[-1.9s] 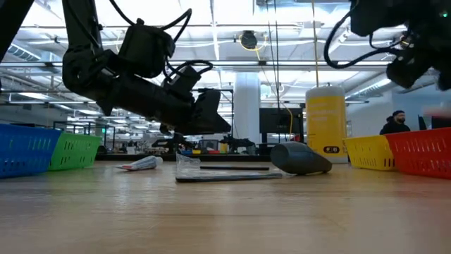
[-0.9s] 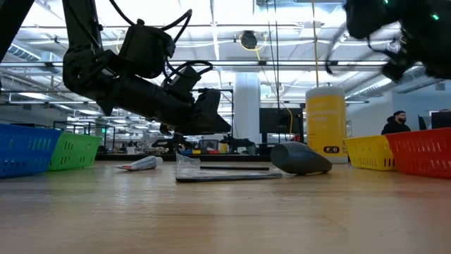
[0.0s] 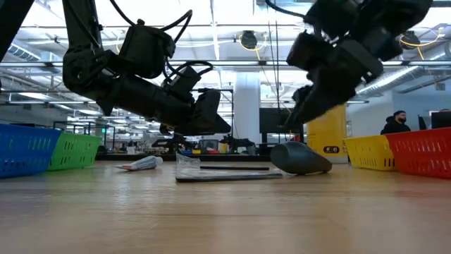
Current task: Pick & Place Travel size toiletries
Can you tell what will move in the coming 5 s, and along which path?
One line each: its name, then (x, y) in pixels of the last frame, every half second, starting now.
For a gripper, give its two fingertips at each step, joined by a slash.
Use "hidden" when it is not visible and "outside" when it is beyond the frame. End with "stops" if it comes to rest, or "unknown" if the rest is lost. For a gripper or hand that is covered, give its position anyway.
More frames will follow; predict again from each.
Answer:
dark gray bottle: (300, 158) (299, 158) (266, 121) (235, 48) (229, 14) (230, 15) (230, 19) (225, 26) (166, 48) (79, 87) (32, 117)
robot's left gripper: (218, 129)/(231, 126) (222, 127)/(234, 124) (244, 63)/(251, 57) (202, 2)/outside (221, 5)/outside (231, 0)/outside (232, 1)/outside (233, 4)/outside (200, 34)/(199, 28) (80, 95)/(77, 94) (62, 122)/(48, 126)
robot's right gripper: (293, 115)/(286, 122) (325, 163)/(302, 158) (287, 155)/(279, 151) (222, 45)/(227, 50) (222, 8)/(225, 14) (222, 19)/(225, 23) (222, 19)/(225, 23) (221, 27)/(225, 31) (218, 58)/(227, 58) stops

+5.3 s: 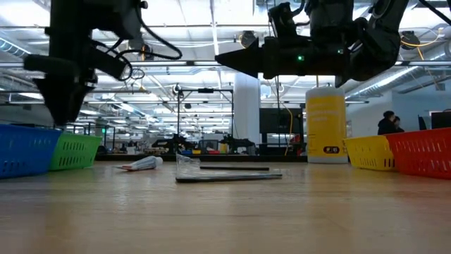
white and red toothpaste tube: (142, 164) (142, 164) (142, 164) (142, 164) (144, 164) (157, 149) (189, 120) (224, 105) (247, 99) (243, 90) (244, 90)
robot's left gripper: (71, 123)/(61, 126) (170, 95)/(185, 90) (162, 123)/(176, 120) (150, 154)/(174, 152) (152, 167)/(168, 167) (164, 153)/(170, 153) (201, 112)/(204, 111) (237, 101)/(239, 100) (252, 95)/(253, 93) (248, 87)/(249, 85) (251, 84)/(252, 82)
robot's right gripper: (218, 58)/(224, 58) (225, 76)/(221, 82) (227, 88)/(223, 92) (227, 90)/(223, 93) (227, 90)/(223, 93) (227, 89)/(223, 94) (241, 102)/(246, 110) (271, 127)/(274, 133) (262, 100)/(270, 108) (234, 102)/(248, 107) (238, 102)/(251, 105)

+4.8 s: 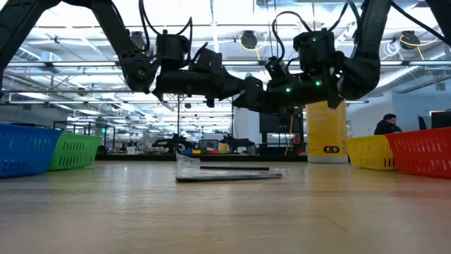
white and red toothpaste tube: (243, 90) (244, 90) (265, 94) (381, 94) (431, 109) hidden hidden hidden hidden hidden hidden
robot's left gripper: (249, 85)/(250, 83) (252, 84)/(253, 82) (239, 88)/(244, 80) (241, 131)/(251, 126) (246, 131)/(256, 126) (245, 133)/(255, 129) (244, 132)/(255, 128) (203, 134)/(209, 135) (219, 150)/(219, 150) (225, 142)/(225, 142) (213, 155)/(213, 155)
robot's right gripper: (237, 102)/(252, 106) (240, 104)/(247, 106) (257, 113)/(257, 113) (392, 95)/(392, 95) outside outside (384, 89)/(384, 94) (263, 109)/(263, 110) (259, 164)/(257, 159) (267, 176)/(263, 173) (266, 176)/(265, 171)

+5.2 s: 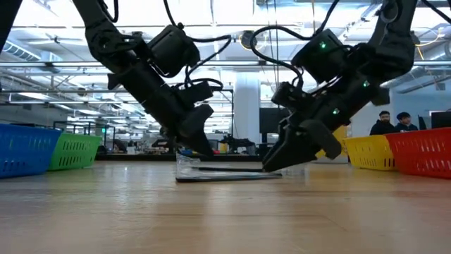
black comb: (230, 169) (230, 167) (230, 169) (231, 170) (232, 171) (233, 171) (234, 171) (238, 171) (243, 171) (248, 171) (251, 171)
robot's left gripper: (214, 155)/(215, 155) (207, 165)/(208, 165) (207, 187)/(207, 187) (210, 167)/(211, 167) (223, 162)/(223, 162) (225, 170)/(225, 170) (230, 174)/(230, 174) (229, 191)/(229, 191) (245, 152)/(245, 152) (243, 177)/(243, 177) (253, 163)/(253, 163)
robot's right gripper: (269, 170)/(267, 165) (265, 138)/(260, 140) (252, 164)/(252, 164) (252, 164)/(252, 164) (253, 165)/(252, 165) (253, 166)/(253, 166) (253, 166)/(253, 166) (262, 149)/(262, 149) (278, 163)/(277, 160) stops

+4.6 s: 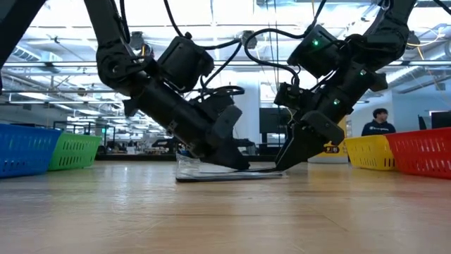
black comb: (249, 171) (251, 171) (251, 171) (252, 171) (255, 171) (262, 171) (254, 171) stops
robot's left gripper: (243, 172)/(243, 172) (254, 164)/(254, 164) (259, 145)/(259, 145) (262, 168)/(262, 168) (255, 180)/(255, 179) (256, 183)/(256, 183) (263, 154)/(263, 154) (255, 167)/(255, 167) (254, 176)/(254, 176) (257, 177)/(257, 176) (260, 174)/(260, 174)
robot's right gripper: (279, 165)/(278, 161) (278, 164)/(277, 160) (278, 164)/(277, 160) (277, 163)/(276, 160) (287, 146)/(285, 143) (299, 162)/(295, 155) (309, 164)/(293, 149) (291, 173)/(276, 154) (300, 170)/(285, 152) (298, 167)/(282, 155) (288, 173)/(274, 160)

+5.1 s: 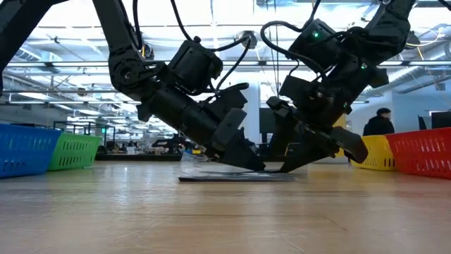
black comb: (257, 171) (257, 169) (257, 167) (256, 165) (261, 172) (263, 172) (265, 173) (265, 173) (258, 171) (249, 170) (248, 167)
robot's left gripper: (260, 174)/(261, 174) (260, 174)/(260, 174) (260, 174)/(260, 174) (263, 172)/(264, 171) (264, 169)/(264, 169) (258, 100)/(258, 100) (264, 151)/(264, 151) (261, 137)/(261, 137) (239, 167)/(239, 167) (233, 167)/(233, 167) (239, 174)/(239, 174)
robot's right gripper: (288, 173)/(274, 161) (278, 165)/(266, 152) (276, 160)/(264, 146) (274, 157)/(263, 144) (278, 159)/(269, 155) (286, 161)/(280, 164) (290, 154)/(286, 166) (289, 153)/(287, 166) (293, 149)/(290, 166) (271, 149)/(276, 162) (259, 157)/(268, 172)

